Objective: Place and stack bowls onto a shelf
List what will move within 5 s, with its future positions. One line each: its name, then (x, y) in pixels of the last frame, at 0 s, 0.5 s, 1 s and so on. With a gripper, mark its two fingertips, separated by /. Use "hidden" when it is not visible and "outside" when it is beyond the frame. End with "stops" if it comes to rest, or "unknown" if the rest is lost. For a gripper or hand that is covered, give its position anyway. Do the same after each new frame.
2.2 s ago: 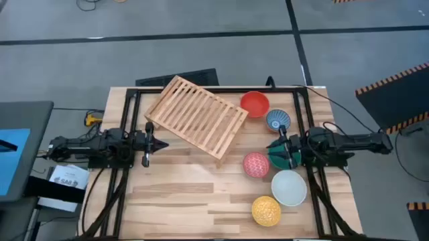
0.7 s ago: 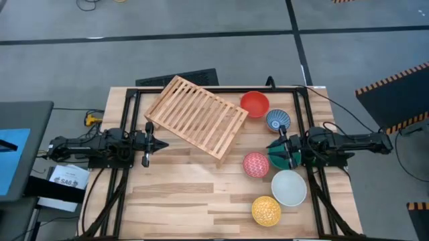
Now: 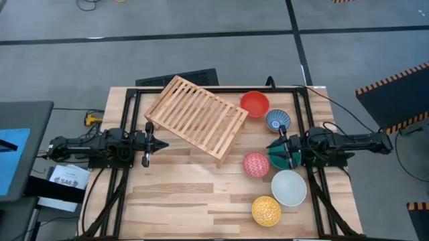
plain red bowl: (255, 104) (255, 104) (255, 104) (255, 104) (255, 104) (254, 104) (254, 104) (254, 98) (247, 86) (222, 88) (218, 103)
robot's right gripper: (268, 154)/(266, 148) (267, 150)/(266, 144) (278, 145)/(275, 139) (319, 104)/(314, 100) (280, 91)/(283, 92) (275, 93)/(278, 95) (264, 102)/(268, 104) (263, 105)/(266, 106) (262, 81)/(262, 81) (229, 90)/(229, 90) (225, 107)/(225, 107)

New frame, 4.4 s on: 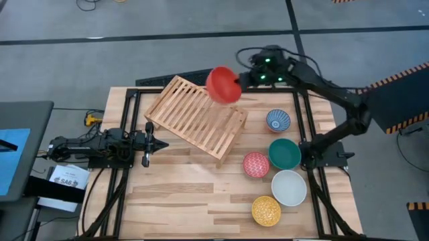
plain red bowl: (223, 85) (219, 100) (215, 115) stops
robot's left gripper: (169, 145)/(169, 145) (169, 145)/(169, 145) (169, 145)/(169, 145) (169, 145)/(169, 145) (169, 145)/(169, 145) (169, 145)/(169, 145) (169, 145)/(169, 145) (163, 132)/(163, 132) (153, 110)/(152, 112) (164, 100)/(166, 108) (171, 103)/(174, 110)
robot's right gripper: (233, 83)/(233, 83) (226, 107)/(226, 106) (224, 109)/(224, 108) (223, 110)/(225, 108) (226, 106)/(232, 101) (255, 101)/(261, 94) (267, 105)/(271, 99) (264, 110)/(267, 104) (260, 106)/(263, 100) (265, 103)/(270, 98) (285, 113)/(294, 112)

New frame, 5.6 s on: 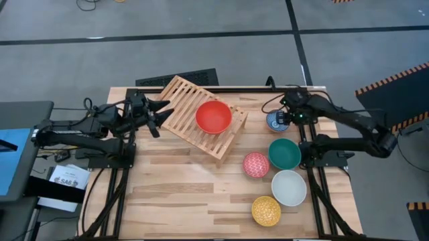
blue patterned bowl: (278, 120) (278, 120) (277, 119) (276, 113) (267, 126) (247, 154) (230, 178) (216, 185) (207, 184) (204, 183) (197, 173)
robot's left gripper: (170, 101)/(174, 108) (170, 101)/(174, 108) (170, 101)/(174, 108) (170, 101)/(174, 108) (186, 114)/(187, 123) (192, 149)/(196, 156) (186, 169)/(191, 175) (190, 178)/(196, 182) (192, 180)/(199, 183) (195, 178)/(197, 179) (195, 177)/(195, 177)
robot's right gripper: (286, 122)/(295, 123) (285, 124)/(292, 126) (288, 121)/(289, 121) (288, 111)/(288, 111) (271, 120)/(272, 119) (251, 146)/(251, 145) (238, 172)/(238, 171) (218, 173)/(219, 172) (215, 172)/(215, 171) (211, 172)/(212, 171) (211, 173)/(215, 168)

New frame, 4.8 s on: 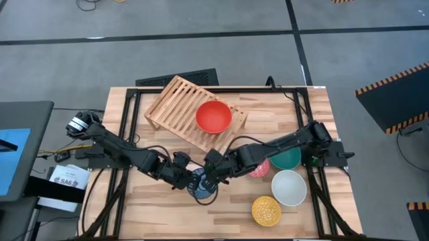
blue patterned bowl: (202, 183) (190, 156) (178, 129) (172, 108) (175, 100) (178, 100) stops
robot's left gripper: (195, 178)/(195, 178) (190, 172)/(190, 173) (171, 145)/(171, 145) (166, 101)/(166, 101) (170, 101)/(170, 101) stops
robot's right gripper: (210, 173)/(212, 171) (219, 167)/(223, 159) (258, 151)/(265, 145) (258, 152)/(264, 146) (256, 155)/(262, 149) (255, 156)/(261, 150) (254, 157)/(260, 151) stops

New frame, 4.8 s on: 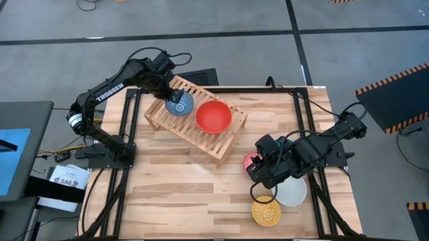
robot's left gripper: (171, 99)/(172, 99) (169, 98)/(173, 99) (168, 87)/(175, 89) (166, 79)/(173, 81) (188, 117)/(192, 123) (190, 127)/(192, 134) stops
robot's right gripper: (251, 158)/(257, 152) (251, 158)/(257, 152) (251, 158)/(257, 152) (251, 156)/(257, 150) (259, 155)/(264, 148) (274, 155)/(278, 151) (267, 159)/(270, 154) (273, 162)/(277, 158) (274, 169)/(278, 165) stops

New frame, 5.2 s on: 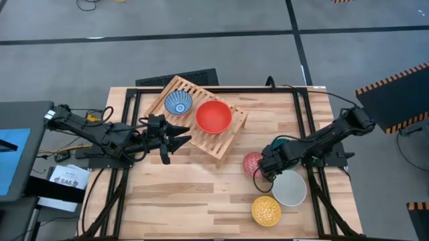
green bowl: (284, 154) (270, 139) (256, 123) (223, 107) (214, 113) stops
robot's left gripper: (190, 129)/(192, 136) (186, 125)/(187, 132) (184, 123)/(185, 130) (184, 122)/(185, 129) (184, 122)/(185, 129) (184, 121)/(185, 128) (183, 121)/(185, 127) (184, 123)/(186, 131) (186, 130)/(186, 140) stops
robot's right gripper: (275, 167)/(278, 164) (275, 162)/(275, 162) (250, 141)/(251, 141) (220, 127)/(220, 126) (215, 134)/(215, 133) (214, 135)/(214, 130) (217, 131)/(218, 121) (247, 134)/(249, 124) (263, 140)/(265, 133) (276, 161)/(280, 154) (274, 168)/(280, 163)

